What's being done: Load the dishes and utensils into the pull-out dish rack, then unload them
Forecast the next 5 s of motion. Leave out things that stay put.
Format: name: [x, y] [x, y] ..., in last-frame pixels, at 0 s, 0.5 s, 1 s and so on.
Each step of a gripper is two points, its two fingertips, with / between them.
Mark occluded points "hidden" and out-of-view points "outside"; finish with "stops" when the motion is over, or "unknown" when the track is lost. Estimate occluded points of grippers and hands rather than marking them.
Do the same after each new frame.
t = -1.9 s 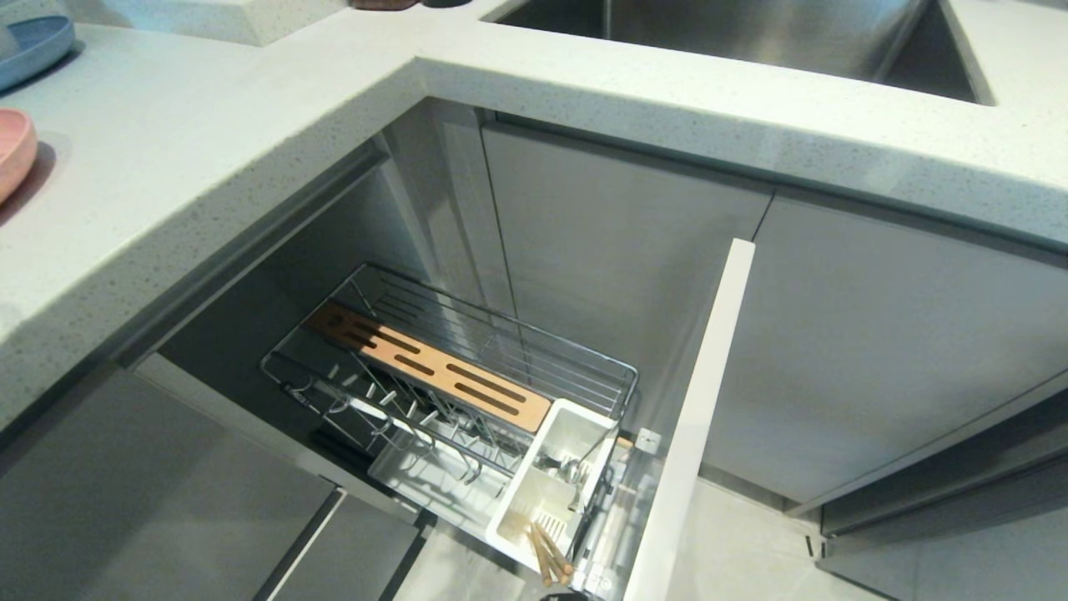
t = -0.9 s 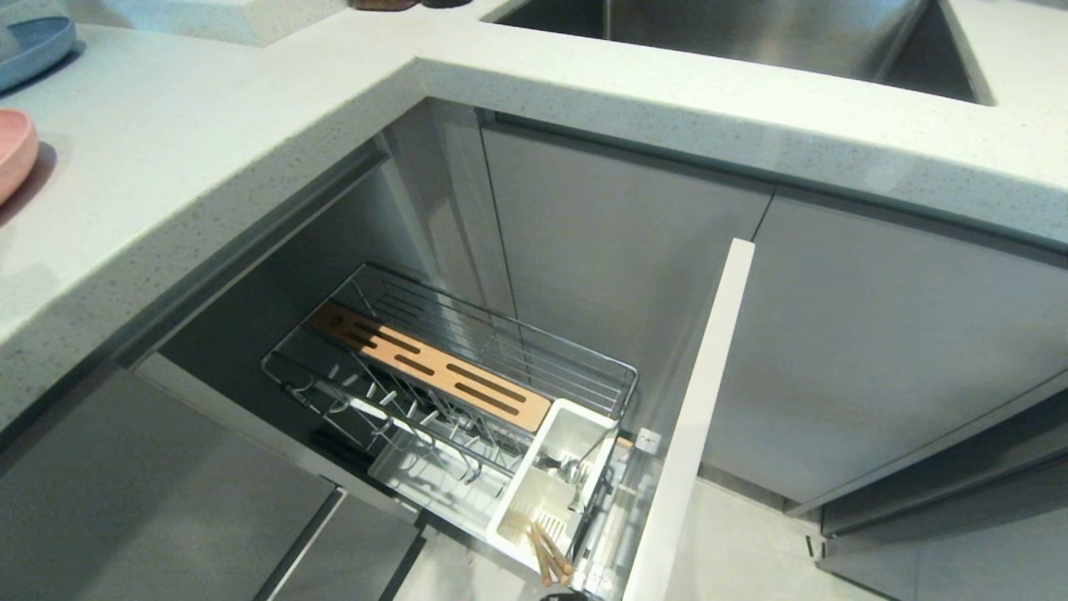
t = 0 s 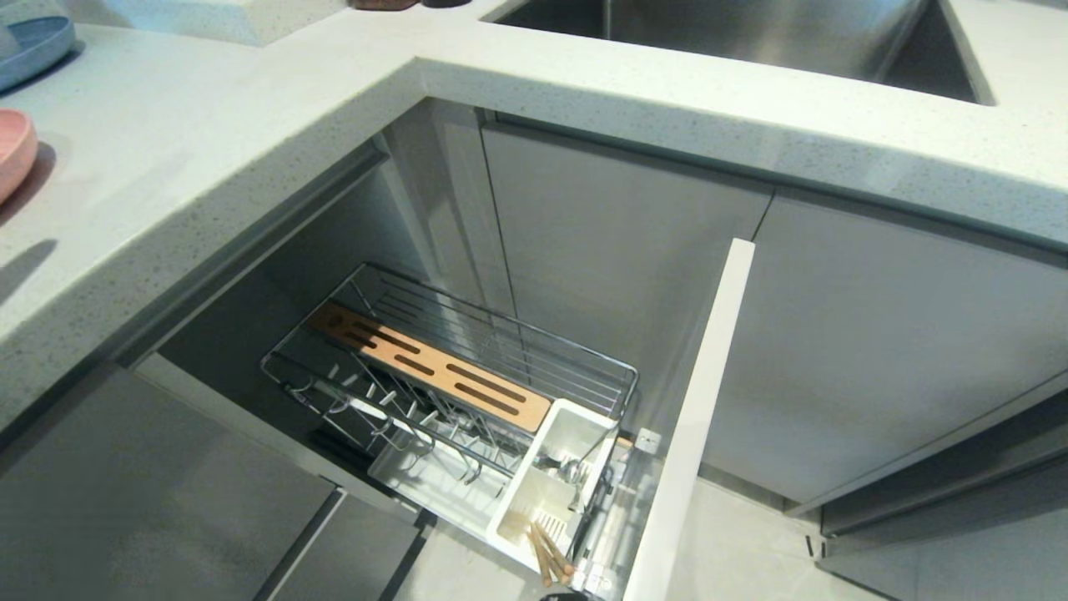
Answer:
black gripper: outside [169, 72]/[167, 85] [256, 142]/[253, 155] [383, 260]/[380, 272] [459, 386]/[455, 399] [564, 469]/[560, 482] [582, 492]/[577, 505] [594, 504]/[583, 517] [582, 482]/[560, 498] [564, 459]/[534, 474] [574, 456]/[544, 471]

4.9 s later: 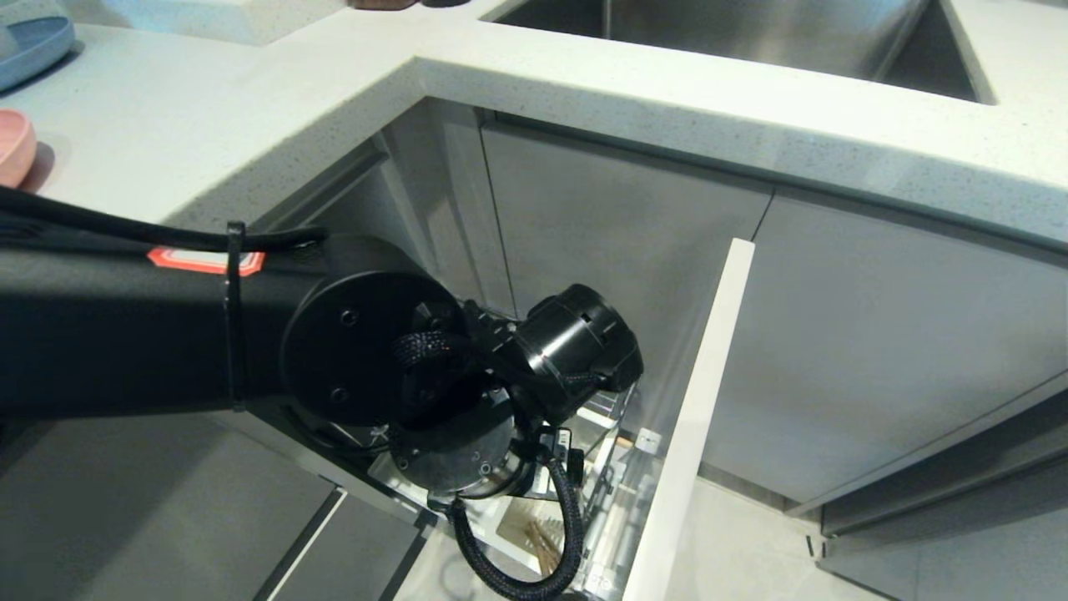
pull-out dish rack: [509, 424] [509, 424] [509, 424] [509, 424] [509, 424] [509, 424] [509, 424] [509, 424] [508, 424] [498, 420] [488, 416]
metal spoon: [586, 457] [586, 457] [586, 457] [586, 457] [586, 457] [586, 457] [586, 457] [586, 457] [584, 457] [574, 452] [562, 448]
white utensil holder: [552, 484] [552, 484] [552, 484] [552, 484] [552, 484] [552, 484] [552, 484] [552, 484] [551, 484] [540, 479] [529, 475]
brown wooden chopsticks: [549, 553] [549, 553] [549, 553] [549, 553] [549, 553] [549, 553] [549, 553] [549, 553] [547, 552] [536, 545] [524, 539]
black gripper: [571, 454]/[541, 469] [596, 471]/[566, 486] [581, 474]/[549, 487] [566, 473]/[532, 485] [559, 467]/[525, 478] [552, 476]/[518, 482] [570, 482]/[536, 484] [567, 470]/[538, 472] [558, 466]/[546, 467] [550, 464]/[539, 465] [540, 462]/[530, 463]

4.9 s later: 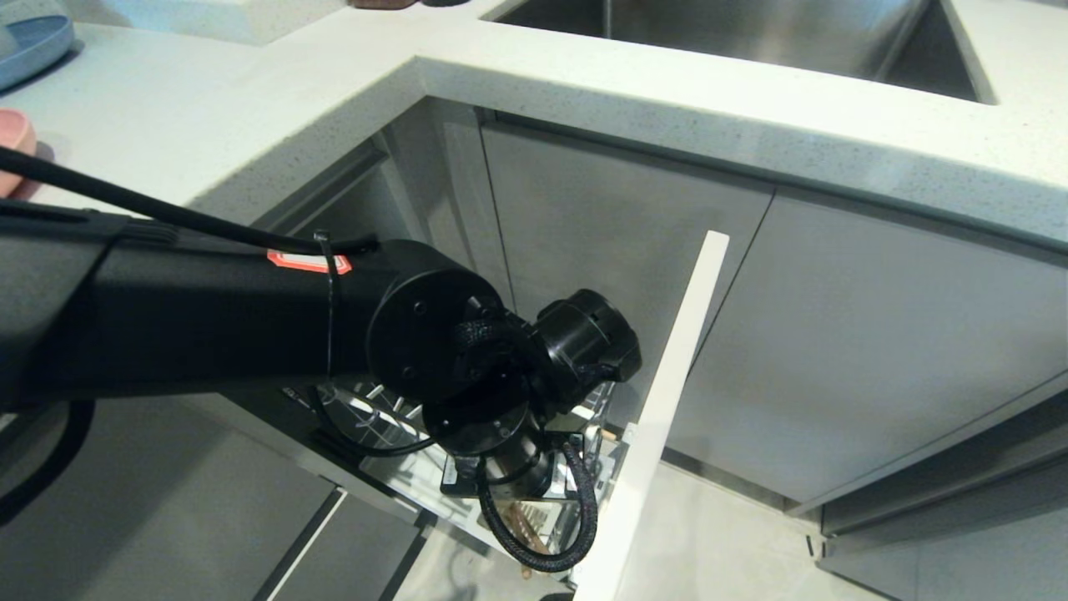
pull-out dish rack: [491, 417] [481, 414] [472, 410] [462, 406] [453, 402] stops
metal spoon: [566, 449] [551, 444] [537, 439] [521, 437] [505, 437] [506, 425] [513, 404] [513, 390] [514, 391] hidden hidden
white utensil holder: [532, 476] [522, 471] [511, 467] [499, 462] [488, 457] [484, 453] [481, 449] [474, 443] [472, 441] [486, 449] [479, 444]
brown wooden chopsticks: [527, 541] [516, 535] [505, 530] [492, 523] [479, 517] [473, 513] [468, 509] [459, 500] [453, 498] [466, 504] [463, 499]
black gripper: [544, 462]/[534, 464] [528, 459]/[518, 461] [513, 456]/[503, 458] [496, 455]/[486, 457] [481, 455]/[471, 457] [476, 444]/[466, 446] [471, 432]/[461, 434] [467, 420]/[457, 422] [473, 416]/[463, 417] [483, 432]/[473, 434] [476, 424]/[466, 426]

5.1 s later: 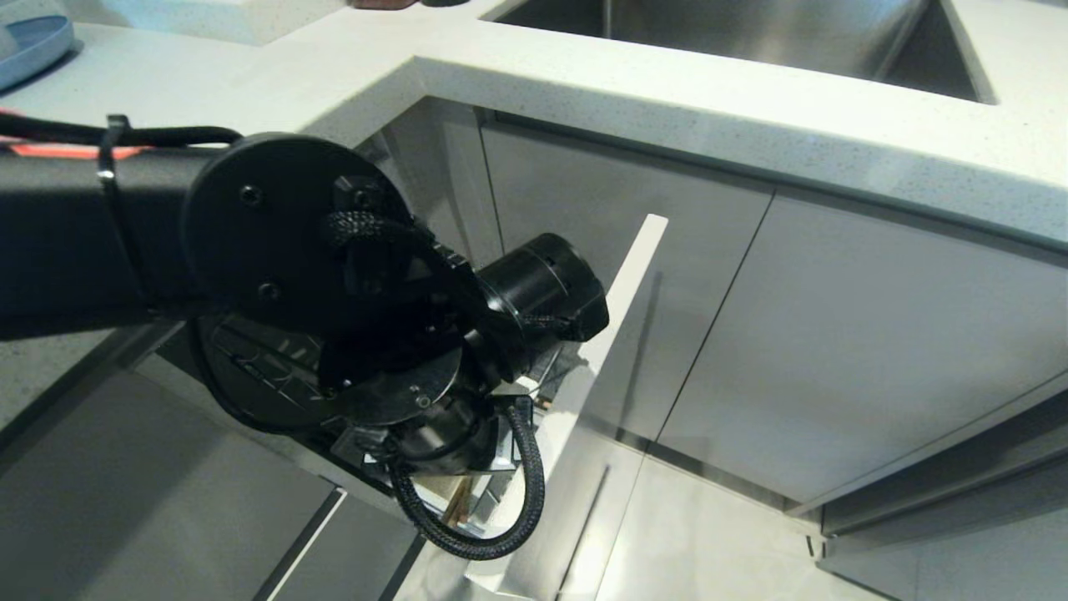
metal fork: hidden hidden hidden hidden hidden hidden [434, 343] [406, 265] [338, 122] [297, 38] hidden
metal spoon: hidden hidden hidden hidden hidden [494, 377] [517, 374] stops
white utensil holder: [476, 442] [471, 441] [467, 439] [462, 435] [454, 431] [473, 446] [484, 449] stops
black gripper: [474, 421]/[464, 422] [469, 413]/[459, 415] [464, 406]/[454, 407] [458, 393]/[448, 395] [447, 377]/[437, 381] [434, 363]/[425, 368] [417, 337]/[409, 345] [395, 258]/[389, 269] [314, 117]/[306, 133] [264, 33]/[254, 53] outside

